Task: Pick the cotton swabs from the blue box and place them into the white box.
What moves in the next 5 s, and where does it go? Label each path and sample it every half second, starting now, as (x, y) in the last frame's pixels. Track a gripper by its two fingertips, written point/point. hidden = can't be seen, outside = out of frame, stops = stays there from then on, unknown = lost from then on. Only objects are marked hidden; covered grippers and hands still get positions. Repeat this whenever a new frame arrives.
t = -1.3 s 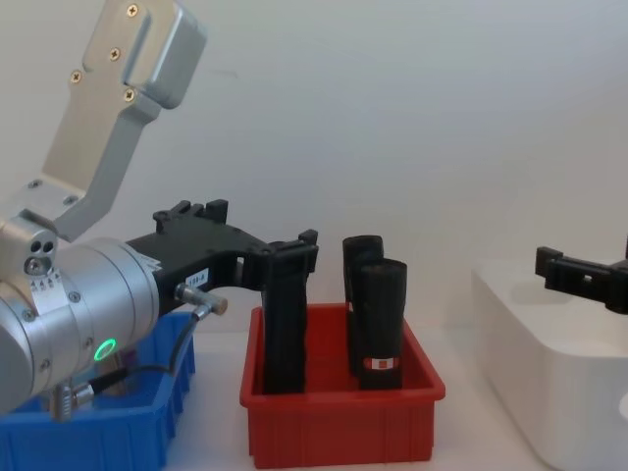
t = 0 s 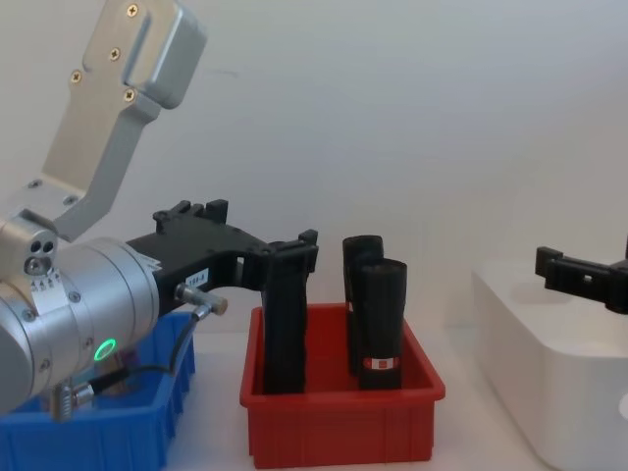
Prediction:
clear swab jar with light blue lid: (69, 396) (69, 396) (69, 396) (69, 396) (69, 396) (69, 396) (69, 396) (69, 396) (69, 396) (70, 392) (77, 370)
left gripper: (218, 212)/(309, 247) (194, 221)/(283, 253) (170, 230)/(257, 259) (146, 238)/(232, 265) (92, 274)/(178, 295) (48, 313)/(132, 331) (31, 336)/(114, 350) (33, 344)/(113, 354) (46, 352)/(107, 359) (61, 354)/(102, 359) (71, 333)/(107, 337)

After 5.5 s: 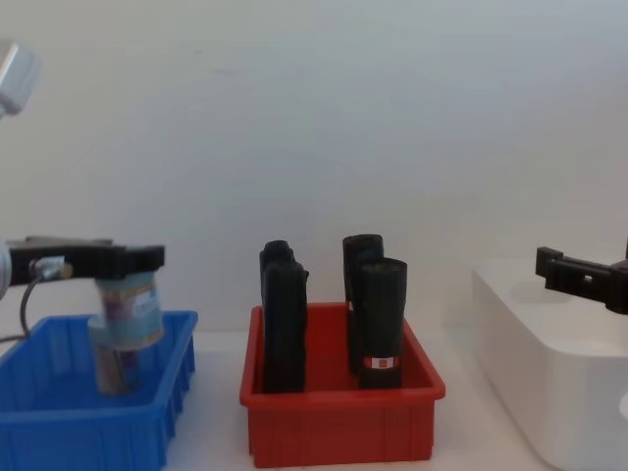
clear swab jar with light blue lid: (129, 305) (192, 258) (249, 231) (281, 223) (291, 221) stops
left gripper: (123, 254)/(158, 257) (191, 206)/(224, 209) (252, 176)/(284, 178) (286, 166)/(318, 167) (296, 164)/(328, 163) (300, 163)/(333, 162) stops
right gripper: (545, 261)/(626, 247) (545, 261)/(626, 247) (545, 261)/(626, 247) (539, 262)/(626, 247) (480, 262)/(567, 241) (387, 260)/(471, 233) (326, 256)/(410, 226) (287, 250)/(372, 220) (267, 256)/(351, 225) (257, 267)/(341, 236) (247, 266)/(328, 237)

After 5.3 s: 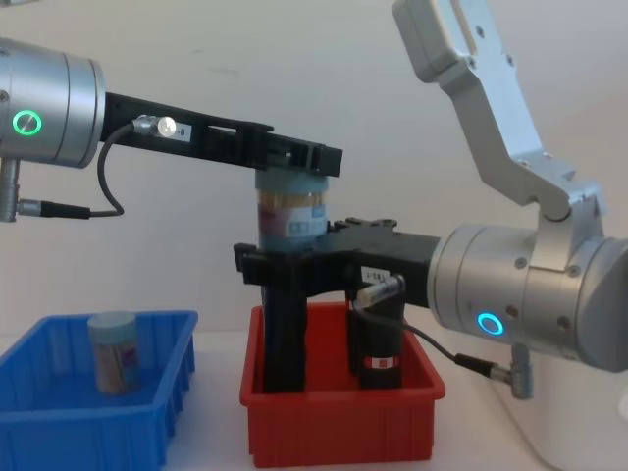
clear swab jar with light blue lid: (291, 221) (289, 220) (299, 219) (348, 213) (430, 211) (503, 227) (576, 243) (620, 276) (622, 334) (624, 393) (624, 404)
left gripper: (301, 163)/(335, 162) (286, 159)/(339, 163) (264, 154)/(343, 163) stops
right gripper: (244, 259)/(320, 235) (250, 251)/(312, 234) (261, 249)/(323, 232) (310, 246)/(371, 229) (393, 249)/(450, 233) (467, 262)/(519, 248) (541, 275)/(587, 262) (579, 284)/(626, 271) (564, 286)/(626, 272) (549, 288)/(626, 273) (547, 287)/(626, 271)

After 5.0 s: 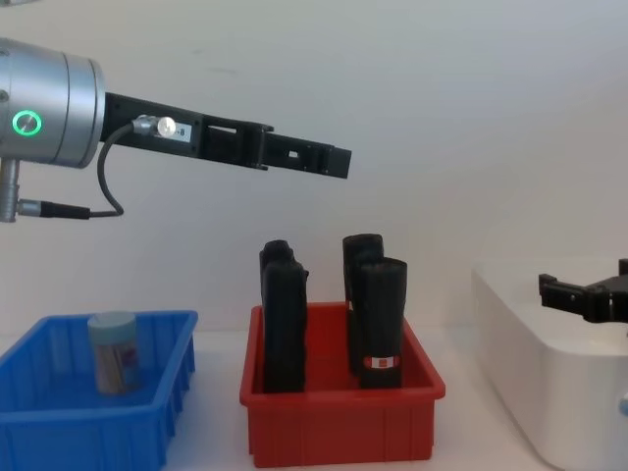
left gripper: (263, 154)/(343, 163) (259, 177)/(339, 193) (246, 194)/(326, 223) (229, 207)/(316, 240) (219, 211)/(310, 246) stops
right gripper: (547, 287)/(626, 271) (549, 282)/(626, 266) (548, 272)/(626, 257) (545, 264)/(626, 249) (545, 261)/(626, 247) (543, 261)/(626, 247) (530, 260)/(617, 244) (491, 265)/(573, 248) (442, 274)/(516, 254) (404, 281)/(473, 261) (373, 289)/(439, 268)

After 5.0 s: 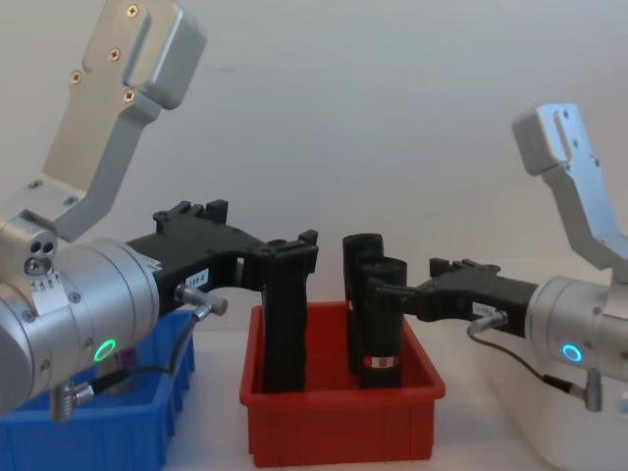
black bag roll with red label: (381, 339) (381, 339) (381, 339) (379, 330) (389, 294) (428, 233) (504, 191) (591, 185) (618, 234) (607, 358) (602, 370)
right gripper: (373, 289)/(439, 268) (354, 301)/(417, 279) (346, 305)/(405, 285) (350, 296)/(396, 282) (364, 256)/(408, 245) (404, 188)/(451, 180) (480, 145)/(531, 140) (566, 139)/(616, 135) (598, 159)/(626, 156) (595, 173)/(626, 169) (596, 174)/(626, 170)

